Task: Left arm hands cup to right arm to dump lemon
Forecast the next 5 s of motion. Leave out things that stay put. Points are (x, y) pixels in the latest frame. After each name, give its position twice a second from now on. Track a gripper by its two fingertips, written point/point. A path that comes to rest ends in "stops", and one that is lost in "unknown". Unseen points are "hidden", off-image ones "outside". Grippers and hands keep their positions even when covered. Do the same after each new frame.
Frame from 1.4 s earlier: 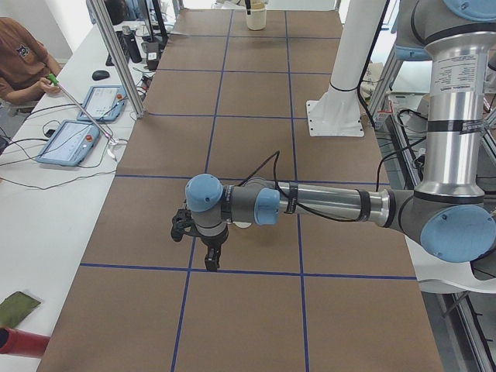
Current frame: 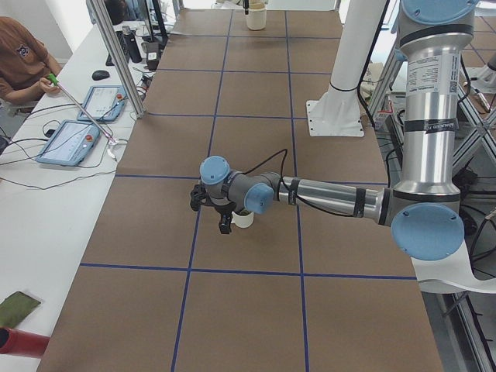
white mug: (242, 216) (242, 216) (241, 212) (240, 200) (238, 185) (227, 149) (222, 122) (219, 98) (217, 78) (219, 71) (222, 67)
robot's left gripper: (229, 230)/(232, 208) (236, 229)/(240, 208) (240, 229)/(243, 212) (241, 216)/(241, 215) (237, 188)/(237, 188) (226, 151)/(225, 151) (230, 117)/(230, 117) (224, 95)/(224, 94) (220, 77)/(220, 77) (222, 68)/(222, 67) (227, 65)/(227, 65)
robot's right gripper: (250, 18)/(248, 13) (250, 18)/(248, 13) (250, 18)/(248, 13) (249, 18)/(247, 13) (244, 18)/(243, 12) (240, 23)/(238, 19) (237, 35)/(234, 31) (230, 49)/(226, 45) (234, 64)/(229, 58) (241, 77)/(236, 70) (243, 80)/(238, 72)

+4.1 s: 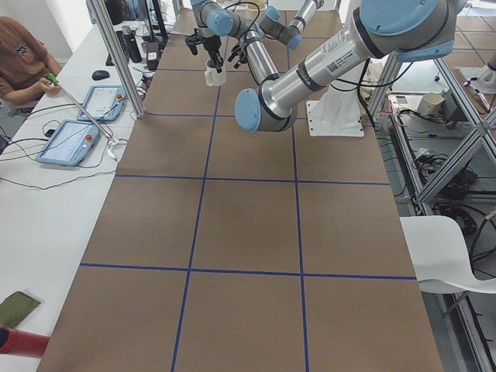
white mug: (216, 74) (219, 69) (223, 67) (227, 68) (229, 68) (231, 68) (232, 68) stops
robot's left gripper: (220, 73)/(220, 73) (223, 66)/(223, 66) (228, 65)/(228, 65) (232, 67)/(232, 67) (236, 68)/(236, 67) (237, 67)/(236, 67) (237, 68)/(237, 67) (239, 67)/(238, 67) stops
robot's right gripper: (236, 69)/(231, 63) (243, 78)/(237, 71) (243, 81)/(238, 72) (242, 80)/(238, 71) (241, 78)/(237, 70) (240, 78)/(237, 69) stops

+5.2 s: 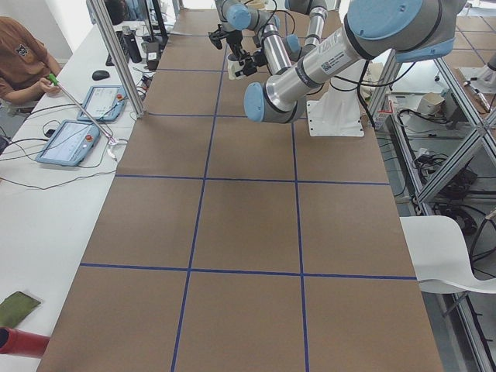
robot's left gripper: (242, 66)/(242, 65) (243, 66)/(238, 60) (235, 54)/(226, 43) (225, 58)/(217, 46) (224, 66)/(216, 54) stops
robot's right gripper: (237, 76)/(234, 67) (236, 76)/(234, 68) (235, 74)/(233, 66) (234, 65)/(231, 58) (236, 50)/(234, 45) (238, 32)/(236, 28) (242, 18)/(242, 17) (250, 11)/(250, 13) (253, 4)/(255, 9) (252, 0)/(255, 10) outside/(256, 8)

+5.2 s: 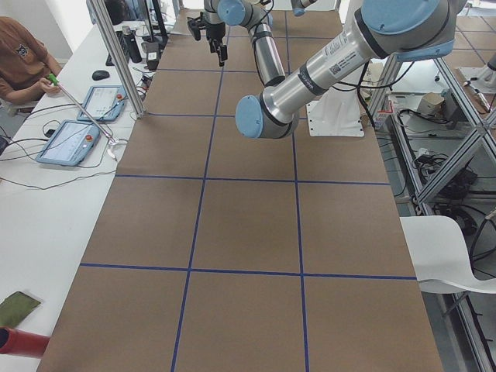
white mug: hidden hidden hidden hidden hidden hidden hidden hidden hidden (208, 33) (206, 50)
robot's right gripper: outside/(257, 7) outside/(257, 6) outside/(256, 3) outside/(256, 2) outside/(256, 1) outside outside/(241, 1) outside/(232, 12) (219, 17)/(222, 24) (209, 37)/(212, 39) (206, 58)/(208, 56)

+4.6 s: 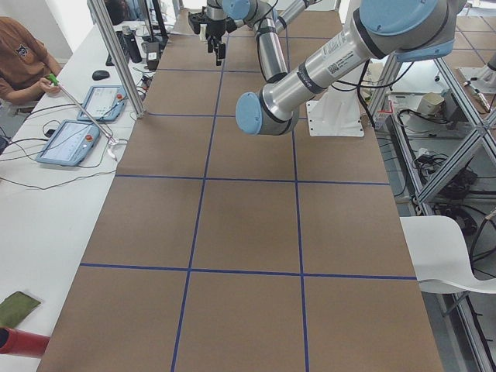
white mug: (208, 33) (206, 52) (214, 65) (223, 78) (227, 80) (230, 82) stops
robot's left gripper: (218, 66)/(211, 54) (216, 67)/(209, 55) (216, 71)/(210, 59) (221, 71)/(215, 60) (226, 73)/(220, 63) (233, 76)/(227, 65) (236, 81)/(231, 70) (238, 81)/(233, 74) stops
robot's right gripper: (208, 39)/(211, 41) (206, 60)/(209, 58) (214, 76)/(215, 71) (223, 87)/(223, 79) (229, 91)/(229, 82) stops

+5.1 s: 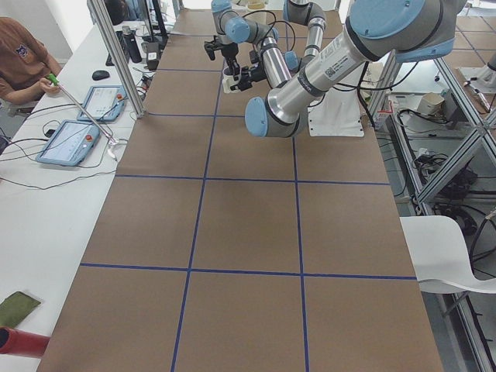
white mug: (231, 81) (231, 80) (230, 80) (229, 80) (222, 78) (215, 77) (215, 98) (217, 124) (218, 149) (220, 171) (226, 183)
robot's left gripper: (237, 81)/(234, 77) (236, 80)/(235, 78) (236, 79)/(236, 79) (234, 77)/(233, 77) (224, 72)/(224, 71) (216, 71)/(216, 70) (217, 96)/(217, 95) (214, 122)/(214, 122) (213, 147)/(213, 146) (218, 175)/(218, 175) (222, 185)/(222, 184)
robot's right gripper: (232, 90)/(231, 81) (232, 90)/(231, 81) (233, 89)/(232, 79) (237, 91)/(236, 81) (239, 90)/(238, 81) (240, 86)/(238, 77) (232, 82)/(229, 72) (225, 67)/(222, 57) (231, 43)/(227, 35) (244, 26)/(240, 21) (250, 18)/(246, 13)

